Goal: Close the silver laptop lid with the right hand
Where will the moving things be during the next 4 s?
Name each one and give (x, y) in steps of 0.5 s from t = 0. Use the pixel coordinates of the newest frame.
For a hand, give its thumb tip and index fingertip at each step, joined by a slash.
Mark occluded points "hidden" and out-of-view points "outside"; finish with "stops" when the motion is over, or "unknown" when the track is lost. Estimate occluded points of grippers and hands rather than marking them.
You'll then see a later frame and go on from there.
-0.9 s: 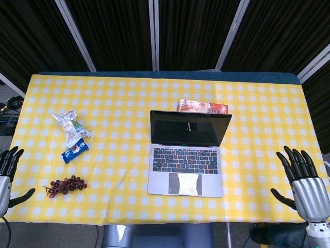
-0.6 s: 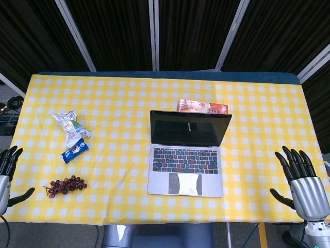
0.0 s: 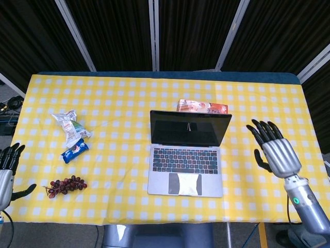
silver laptop: (187, 153) (187, 153) (187, 153) (186, 155) (185, 162) (185, 172) stops
left robot hand: (36, 185)/(24, 146) (34, 180)/(21, 141) (31, 179)/(18, 141) (31, 179)/(19, 141) (34, 180)/(22, 142) (37, 181)/(27, 143) (37, 182)/(27, 144) (38, 182)/(29, 144) (39, 183)/(30, 145)
right robot hand: (256, 150)/(247, 126) (219, 127)/(205, 98) (206, 125)/(192, 104) (204, 128)/(190, 111) (202, 141)/(187, 125) (201, 165)/(186, 153) (199, 179)/(191, 172) (205, 182)/(195, 175) (205, 184)/(195, 177)

